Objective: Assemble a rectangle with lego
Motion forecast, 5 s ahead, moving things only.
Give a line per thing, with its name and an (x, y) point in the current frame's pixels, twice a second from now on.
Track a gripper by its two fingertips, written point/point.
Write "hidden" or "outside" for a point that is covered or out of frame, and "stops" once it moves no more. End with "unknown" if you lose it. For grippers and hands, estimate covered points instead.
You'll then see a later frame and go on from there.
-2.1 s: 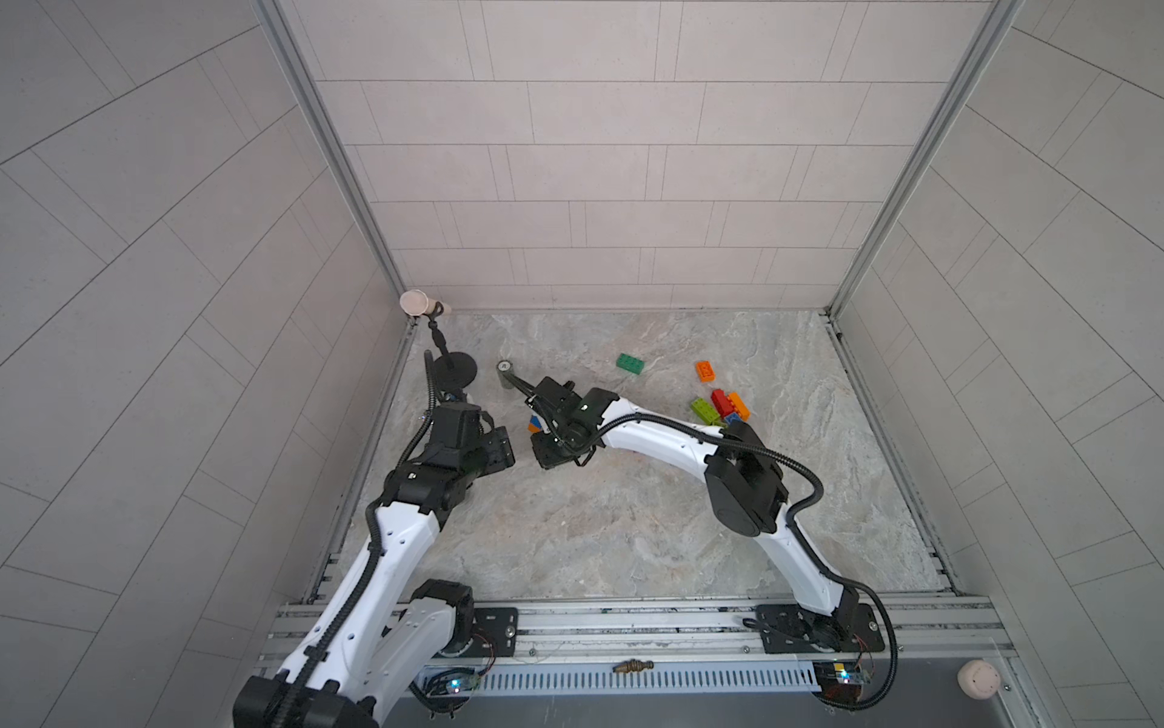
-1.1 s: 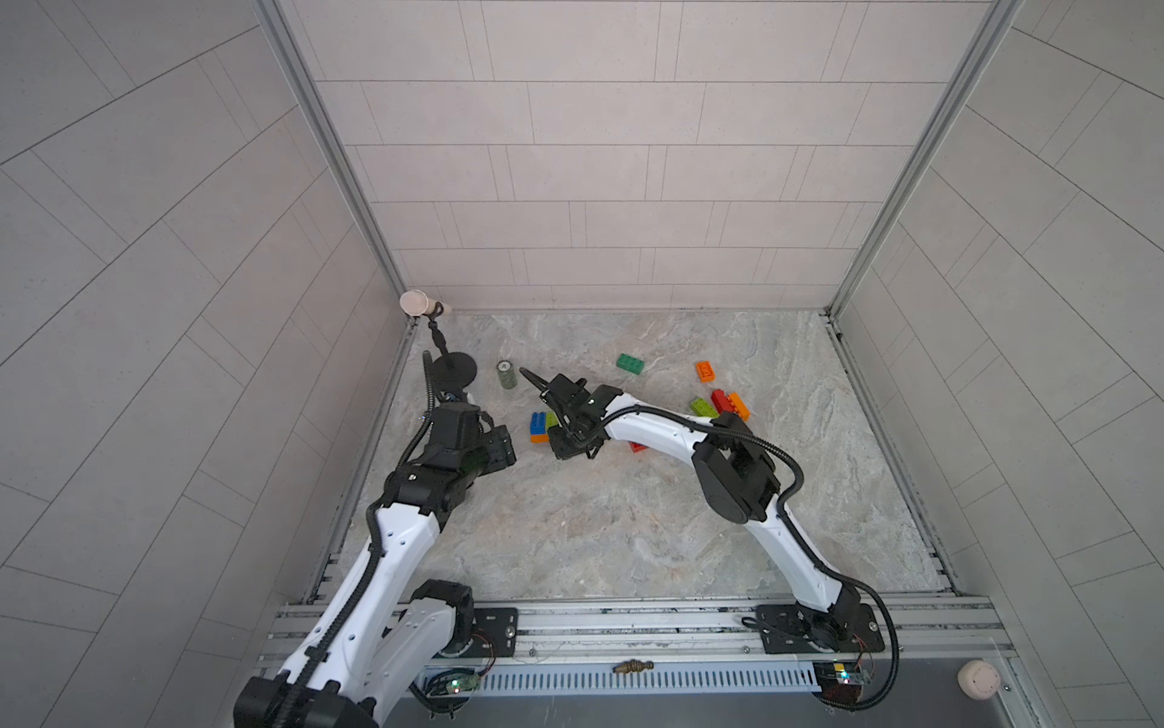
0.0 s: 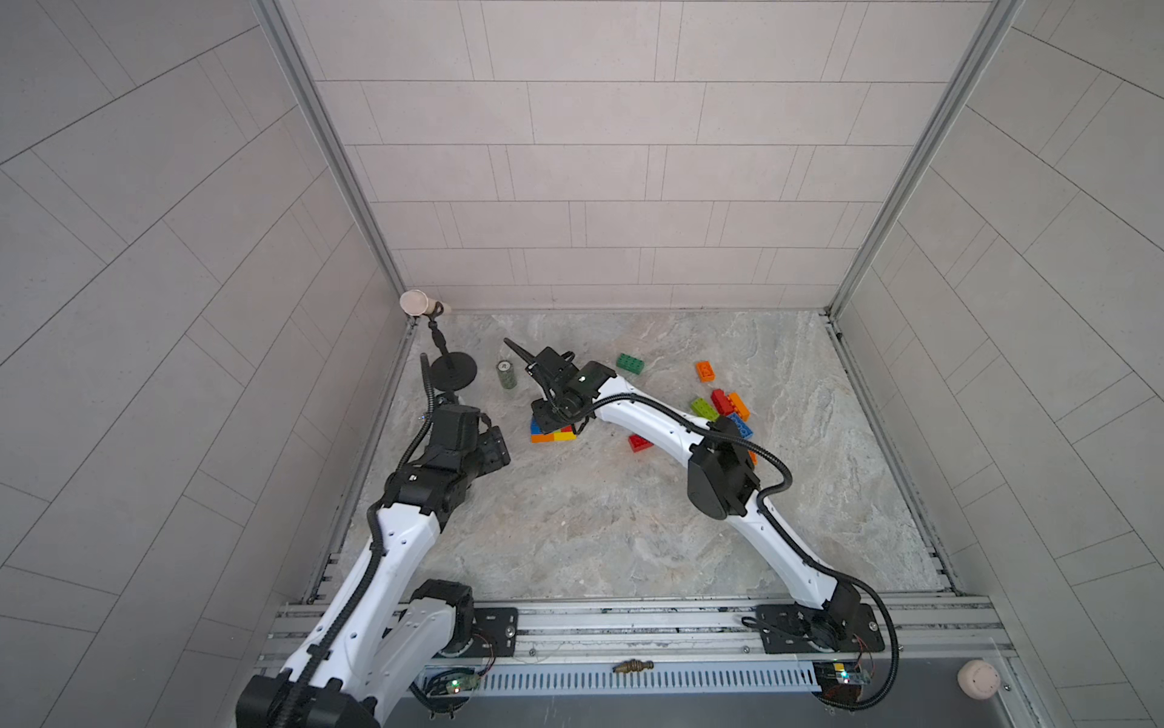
red lego brick: (640, 442) (640, 442) (640, 442) hidden hidden (640, 442) (641, 442) (642, 442) (642, 442) (659, 432) (666, 429)
left gripper: (498, 433)/(507, 459) (498, 433)/(507, 459) (499, 433)/(508, 458) (502, 432)/(509, 457) (503, 432)/(510, 458) (504, 433)/(511, 458) (532, 431)/(536, 459) (566, 429)/(566, 459) (575, 426)/(573, 455) (611, 414)/(629, 446) (636, 411)/(662, 439)
right gripper: (536, 413)/(544, 430) (533, 422)/(542, 441) (531, 434)/(541, 455) (533, 450)/(543, 472) (545, 449)/(555, 471) (559, 443)/(570, 465) (585, 435)/(595, 457) (614, 426)/(622, 448) (626, 420)/(635, 442) (648, 415)/(656, 430) (655, 415)/(666, 426)

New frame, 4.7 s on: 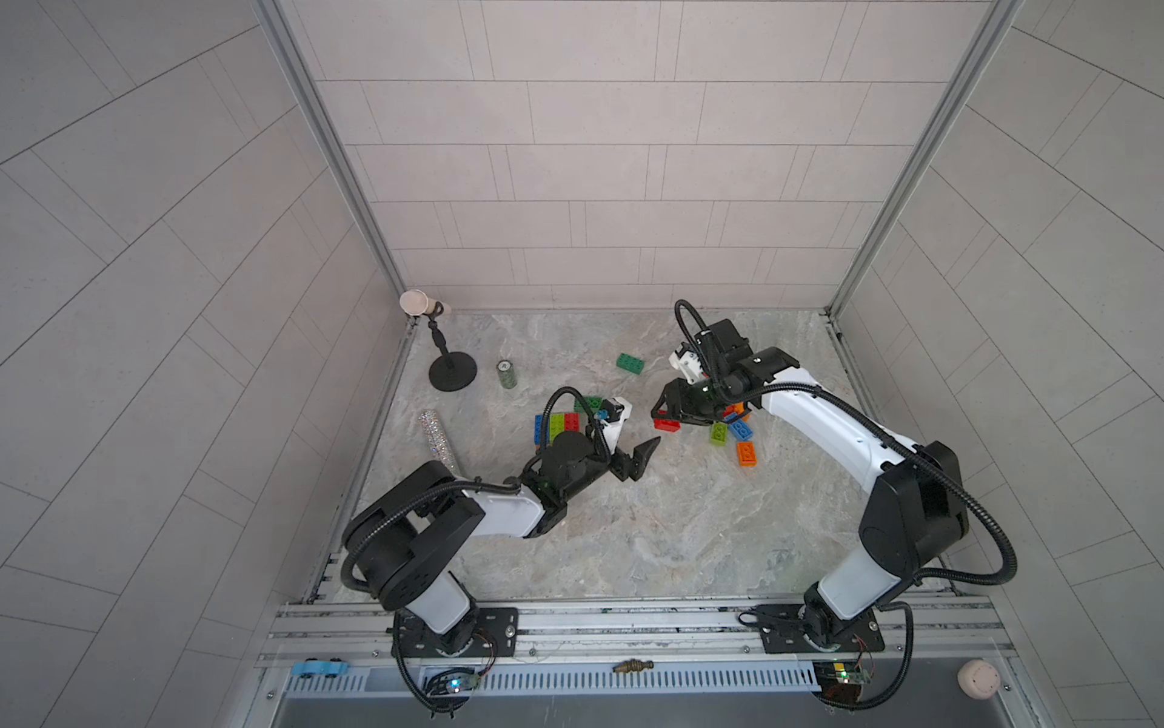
red lego brick: (666, 424) (667, 432) (664, 439) (651, 442) (638, 480) hidden (642, 475) hidden hidden (644, 479) (660, 477)
left gripper: (628, 408)/(658, 439) (642, 414)/(664, 439) (651, 421)/(668, 440) (645, 436)/(658, 449) (637, 470)/(650, 478) (633, 485)/(651, 494) (607, 454)/(614, 478) (583, 431)/(580, 463) (572, 428)/(568, 458) stops
right gripper: (655, 411)/(666, 422) (655, 417)/(667, 429) (661, 419)/(675, 432) (698, 405)/(714, 420) (727, 411)/(739, 427) (724, 418)/(735, 434) (687, 428)/(694, 448) (652, 448)/(661, 470) (630, 472)/(644, 494) (623, 467)/(636, 487) (641, 458)/(649, 477)

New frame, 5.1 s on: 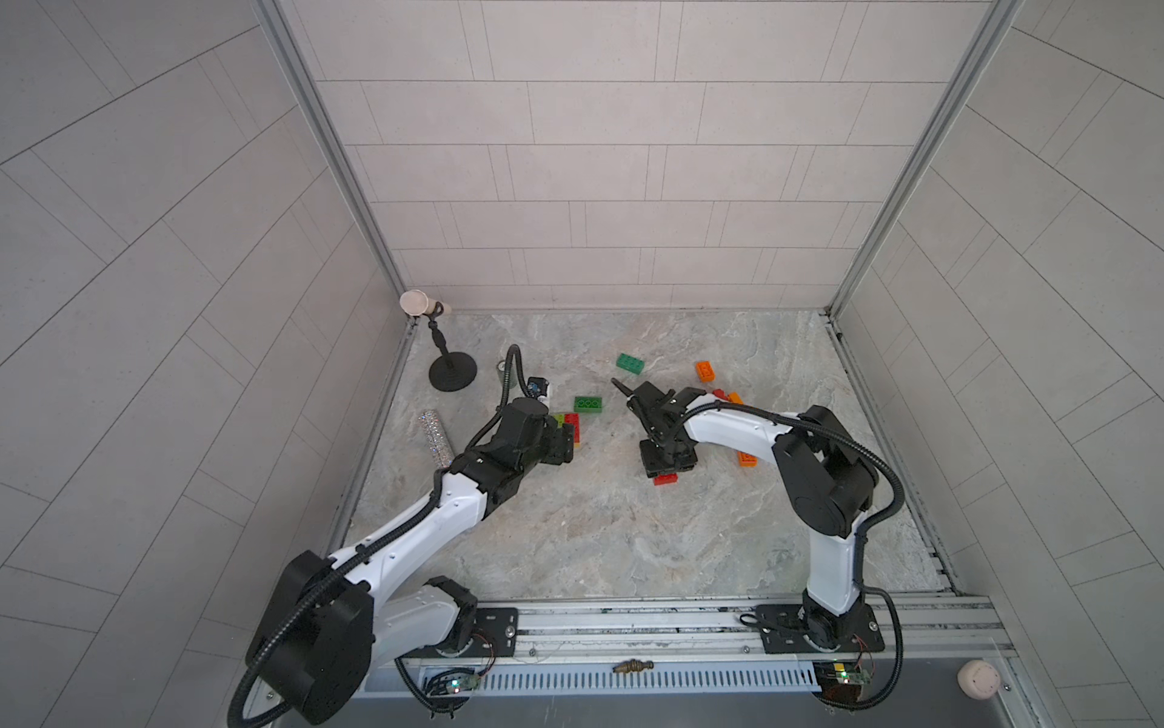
red lego brick: (664, 477) (653, 475) (642, 473) (633, 471) (633, 471) (633, 471) (633, 471) hidden hidden (633, 471) hidden
orange lego brick: (746, 453) (746, 453) (746, 453) (746, 453) (739, 450) (708, 434) (677, 427) (660, 432) (663, 435) (667, 438) hidden
left gripper: (571, 428)/(567, 457) (582, 435)/(577, 465) (593, 442)/(586, 472) (609, 450)/(599, 481) (636, 454)/(627, 484) (623, 423)/(635, 454) (628, 408)/(653, 441) (650, 416)/(673, 448) (657, 423)/(674, 448) (664, 430)/(675, 448) (664, 482)/(679, 484)
right gripper: (646, 457)/(653, 475) (665, 447)/(678, 463) (683, 437)/(704, 452) (705, 434)/(731, 445) (726, 445)/(751, 453) (702, 425)/(711, 443) (677, 415)/(674, 438) (670, 416)/(668, 437) (693, 411)/(700, 430) (717, 405)/(732, 422) (742, 410)/(754, 426)

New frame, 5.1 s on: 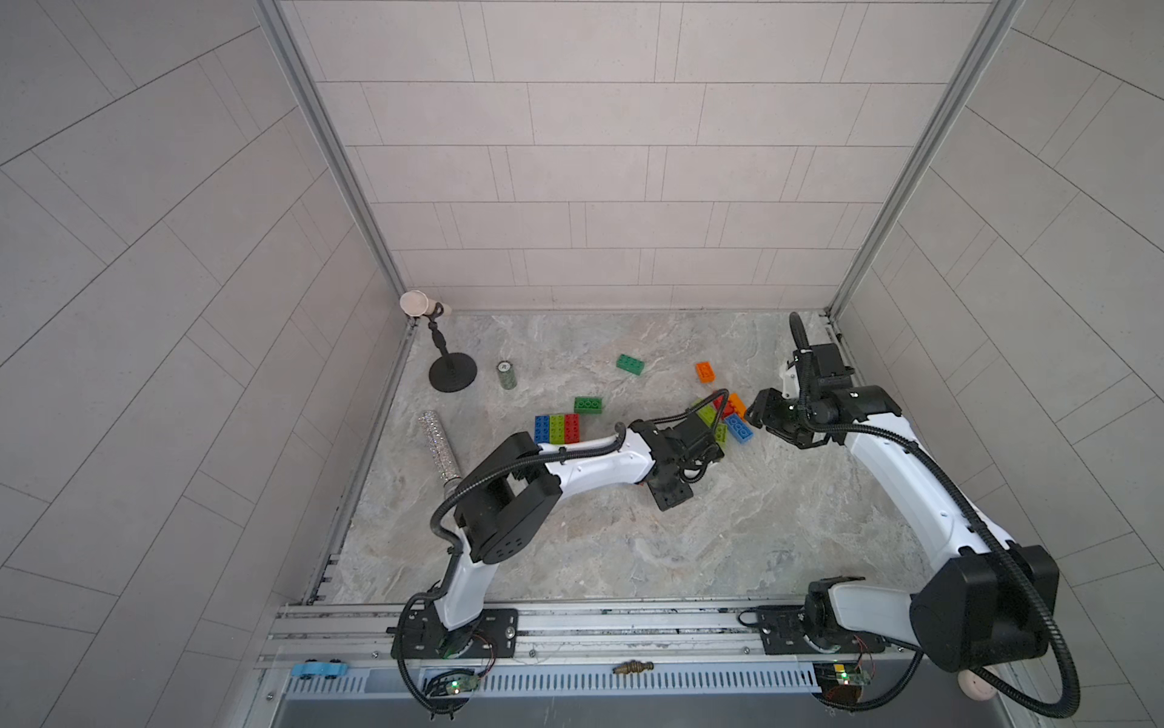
left gripper: (664, 495)/(680, 493) (667, 499)/(687, 493) (671, 502)/(692, 495) (664, 486)/(692, 475) (632, 454)/(642, 464) (601, 424)/(592, 457) (598, 417)/(589, 448) (603, 416)/(594, 447) (607, 415)/(599, 446) (588, 415)/(584, 444) (571, 413)/(569, 441)
right gripper: (748, 411)/(758, 428) (746, 413)/(758, 430) (746, 416)/(758, 431) (737, 431)/(744, 449) (698, 451)/(707, 470) (660, 470)/(672, 490) (651, 482)/(667, 499) (662, 486)/(677, 500) (673, 491)/(687, 502) (646, 477)/(662, 495) (627, 465)/(643, 486)

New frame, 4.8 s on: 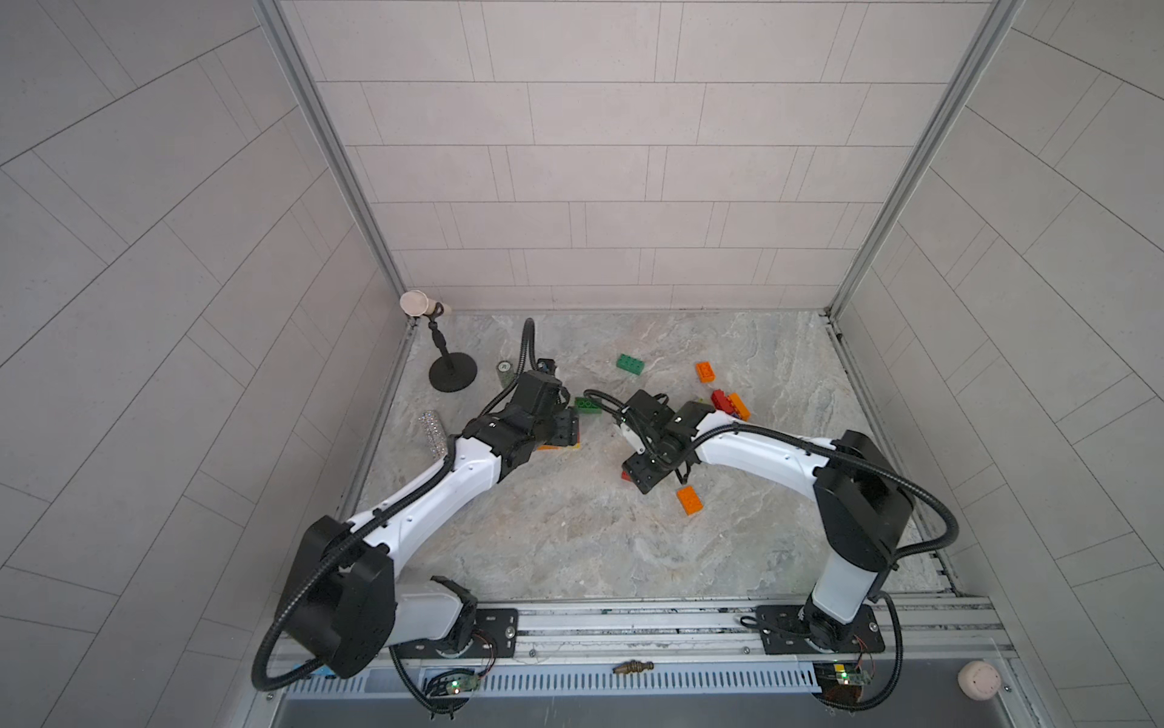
orange lego brick: (689, 499) (689, 499) (689, 499) (689, 499) (680, 499) (670, 499) (664, 498) stops
left gripper: (575, 415)/(573, 442) (566, 412)/(564, 440) (566, 411)/(563, 440) (591, 432)/(584, 461) stops
right gripper: (628, 468)/(644, 490) (626, 461)/(642, 482) (621, 464)/(636, 484) (657, 473)/(670, 494) (654, 479)/(667, 500) (647, 485)/(661, 506) (641, 489)/(656, 509) stops

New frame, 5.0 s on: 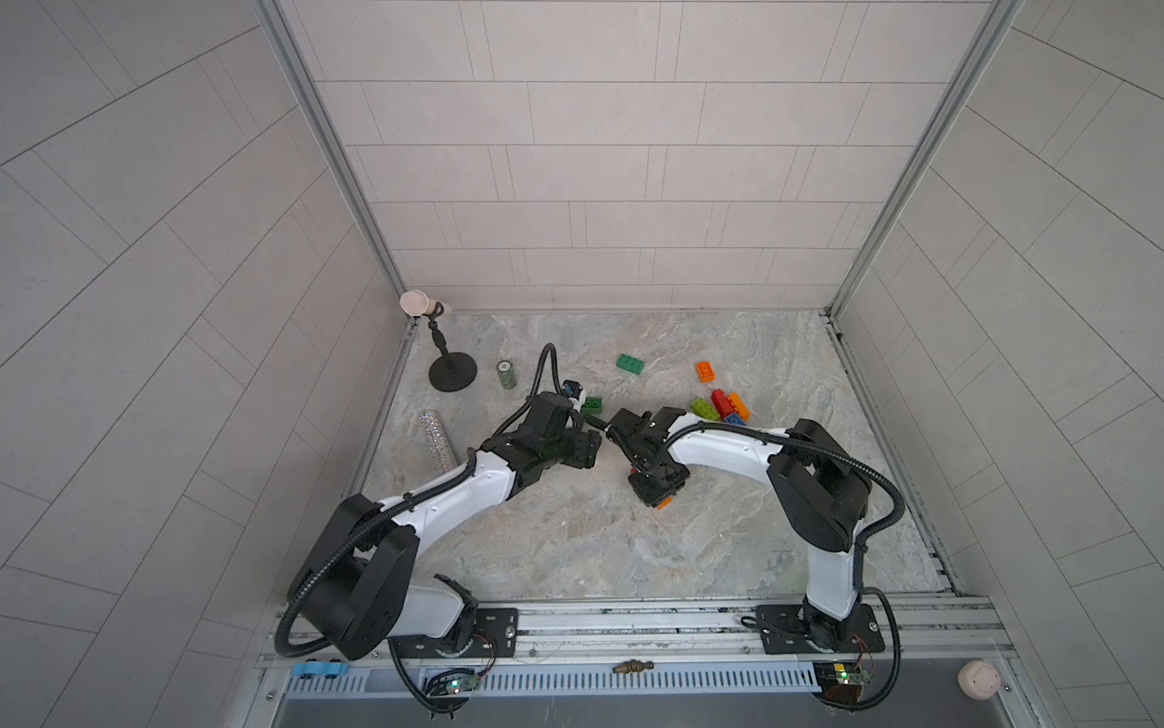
long lime green lego brick: (704, 409) hidden hidden (704, 409) (704, 409) (705, 412) (697, 423) (709, 473) (733, 500) (720, 499) (711, 497)
left gripper: (597, 435)/(589, 464) (595, 432)/(588, 462) (593, 428)/(586, 459) (621, 436)/(609, 467) (629, 431)/(616, 462) (619, 426)/(608, 457) (605, 422)/(597, 453) (602, 423)/(593, 454) (628, 449)/(615, 478) stops
right gripper: (635, 484)/(649, 504) (642, 467)/(655, 488) (650, 449)/(661, 473) (698, 430)/(719, 440) (711, 419)/(734, 426) (692, 405)/(711, 415) (672, 404)/(686, 417) (678, 453)/(692, 469) (706, 486)/(717, 504) (709, 480)/(716, 500) (699, 476)/(709, 497)

